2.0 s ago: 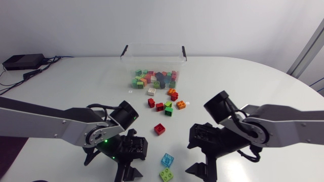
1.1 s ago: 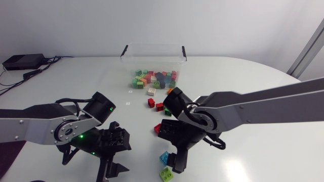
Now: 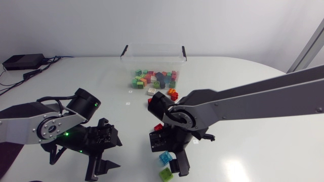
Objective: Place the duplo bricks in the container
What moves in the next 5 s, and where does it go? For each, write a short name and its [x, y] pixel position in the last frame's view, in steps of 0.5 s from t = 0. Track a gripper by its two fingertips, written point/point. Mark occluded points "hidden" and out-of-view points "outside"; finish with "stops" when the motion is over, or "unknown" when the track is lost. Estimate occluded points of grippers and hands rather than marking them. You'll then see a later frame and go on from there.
translucent blue brick: [166, 158] [165, 160] [183, 157] [200, 147] [216, 130] [224, 112] [224, 86] [224, 78] [225, 80] [225, 76] [215, 63]
lime green brick: [166, 175] [166, 175] [166, 175] [166, 175] [166, 175] [166, 175] [166, 175] [165, 176] [166, 176] [164, 173] [161, 151]
robot's left gripper: [121, 148]/[119, 170] [121, 147]/[118, 170] [134, 153]/[128, 178] [160, 152]/[149, 176] [171, 165]/outside [169, 174]/outside [170, 175]/outside [169, 171]/outside [168, 173]/outside [167, 176]/outside [158, 143]/[153, 151]
robot's right gripper: [173, 170]/[168, 147] [171, 168]/[166, 155] [183, 151]/[181, 142] [201, 160]/[200, 151] [218, 137]/[219, 129] [225, 116]/[227, 110] [221, 93]/[224, 87] [222, 84]/[225, 79] [223, 87]/[225, 81] [224, 87]/[227, 82] [209, 63]/[212, 59]

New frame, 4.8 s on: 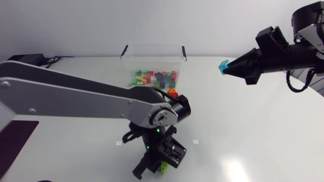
translucent blue brick: [225, 67] [201, 58] [178, 49] [167, 75] [156, 80] stops
lime green brick: [163, 167] [159, 126] [155, 86] [145, 58] [145, 49] [148, 73] [150, 82] stops
robot's left gripper: [163, 166]/[157, 173] [156, 121]/[155, 129] [153, 87]/[155, 93] [143, 60]/[147, 65] [142, 50]/[147, 54] [139, 47]/[149, 55] [134, 50]/[148, 60] [127, 53]/[141, 65] [124, 54]/[138, 67] [124, 54]/[138, 68] [119, 51]/[133, 66]
robot's right gripper: [222, 74]/[225, 69] [191, 54]/[195, 51] [175, 52]/[180, 51] [165, 55]/[177, 50] [174, 68]/[188, 61] [180, 121]/[188, 103] outside/[178, 152] outside/[173, 176] outside outside outside

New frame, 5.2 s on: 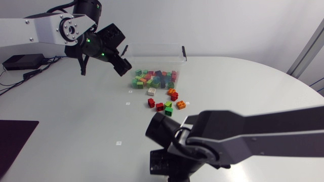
white brick: [170, 179] [181, 123] [190, 96] [191, 89] [191, 73] [183, 61] [173, 60] [167, 78] [164, 76] stops
red brick: [159, 129] [159, 129] [159, 129] [159, 129] [159, 129] [154, 124] [144, 105] [140, 75] [141, 52] [149, 76] [148, 76]
robot's left gripper: [119, 55]/[132, 71] [130, 87]/[138, 105] [150, 119]/[159, 135] [152, 125]/[162, 139] [153, 125]/[162, 135] [150, 130]/[154, 135] [140, 107]/[145, 111] [137, 68]/[142, 72] [137, 50]/[142, 53] [137, 47]/[148, 53] [130, 47]/[145, 56]
robot's right gripper: outside/[171, 177] [182, 124]/[184, 118] [189, 103]/[193, 98] [190, 95]/[194, 90] [188, 77]/[193, 73] [181, 61]/[186, 59] [169, 56]/[174, 54] [166, 58]/[178, 54] [180, 70]/[194, 65] [183, 90]/[196, 85] [177, 109]/[189, 103]

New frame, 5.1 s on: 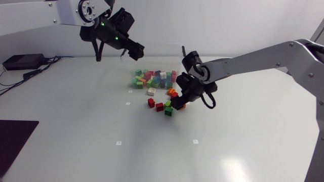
orange brick: [181, 105] [181, 104] [185, 103] [196, 97] [205, 83] [213, 69] [198, 48] [174, 53] [169, 63] [165, 80] [165, 81]
red brick: [151, 103] [151, 103] [151, 103] [151, 103] [151, 103] [151, 103] [148, 104] [144, 94] [139, 84] [136, 65] [137, 58]
robot's left gripper: [128, 49]/[144, 59] [132, 81]/[143, 95] [144, 94]/[153, 109] [144, 97]/[151, 111] [148, 97]/[155, 111] [151, 104]/[154, 109] [148, 105]/[150, 110] [144, 95]/[146, 100] [138, 87]/[141, 93] [134, 60]/[138, 64] [135, 53]/[140, 56]
robot's right gripper: [174, 110]/[187, 103] [177, 109]/[186, 105] [181, 105]/[186, 103] [192, 99]/[198, 97] [204, 88]/[209, 86] [209, 71]/[215, 70] [194, 50]/[200, 49] [171, 54]/[177, 53] [167, 56]/[174, 55] [168, 54]/[182, 51] [177, 75]/[191, 71]

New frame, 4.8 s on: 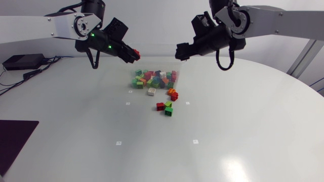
red brick: [136, 55] [138, 64] [141, 74] [142, 79] stops
green brick: [169, 111] [169, 111] [169, 111] [168, 111] [167, 112] [166, 114] hidden hidden hidden [170, 109] [181, 108]
robot's left gripper: [135, 56]/[139, 60] [137, 48]/[141, 50] [133, 48]/[145, 55] [127, 49]/[140, 61] [129, 76]/[138, 92] [131, 81]/[138, 98] [132, 84]/[139, 101] [132, 88]/[138, 105] [131, 90]/[137, 107] [139, 99]/[143, 116] [156, 101]/[159, 114]
robot's right gripper: [174, 59]/[189, 56] [175, 91]/[189, 85] [167, 110]/[179, 101] [166, 122]/[174, 110] [165, 121]/[171, 111] [166, 121]/[170, 112] [162, 122]/[165, 116] [162, 125]/[165, 116] [160, 123]/[162, 118] [167, 119]/[168, 115] [180, 116]/[182, 112]

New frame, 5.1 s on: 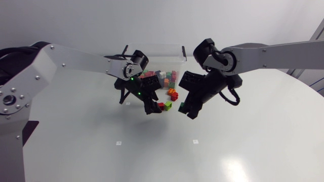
green brick: [183, 108] [191, 98] [188, 73] [180, 57] [173, 54] [171, 68] [173, 80] stops
red brick: [160, 107] [160, 107] [158, 110] [149, 102] [143, 84] [142, 65] [142, 49] [146, 61] [148, 79] stops
robot's left gripper: [158, 102]/[161, 115] [159, 105]/[162, 116] [159, 110]/[160, 113] [150, 102]/[151, 106] [145, 86]/[146, 90] [141, 66]/[144, 69] [143, 47]/[146, 50] [142, 49]/[151, 54] [132, 67]/[146, 75] [141, 96]/[154, 103] [146, 91]/[159, 97]
robot's right gripper: [182, 114]/[184, 110] [189, 104]/[191, 100] [187, 75]/[189, 72] [175, 59]/[179, 57] [170, 53]/[173, 52] [164, 56]/[175, 52] [167, 61]/[181, 56] [174, 77]/[187, 71] [177, 82]/[191, 76] [177, 92]/[190, 84] [176, 94]/[190, 86]

